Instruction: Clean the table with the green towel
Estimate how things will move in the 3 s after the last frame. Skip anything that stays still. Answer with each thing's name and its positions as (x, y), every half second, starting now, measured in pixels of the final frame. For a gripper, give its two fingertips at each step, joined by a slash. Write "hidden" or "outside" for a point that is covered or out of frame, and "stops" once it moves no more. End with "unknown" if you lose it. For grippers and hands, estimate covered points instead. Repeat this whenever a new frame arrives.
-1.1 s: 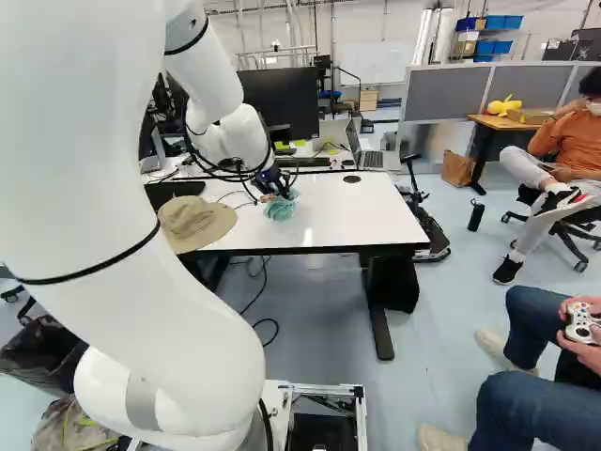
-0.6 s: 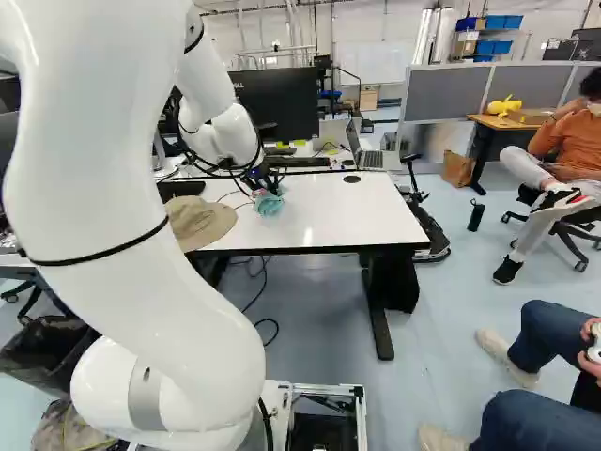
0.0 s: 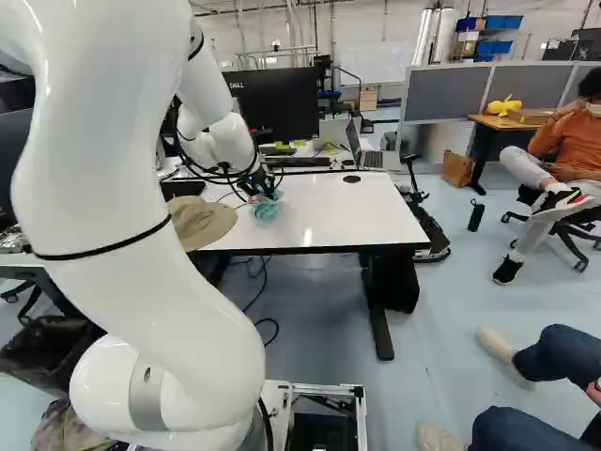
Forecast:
robot's right gripper: (268, 202)/(274, 201) (274, 207)/(279, 206) (274, 210)/(280, 210) (274, 208)/(280, 207) (274, 207)/(280, 206) (275, 211)/(280, 210) (275, 213)/(280, 212)

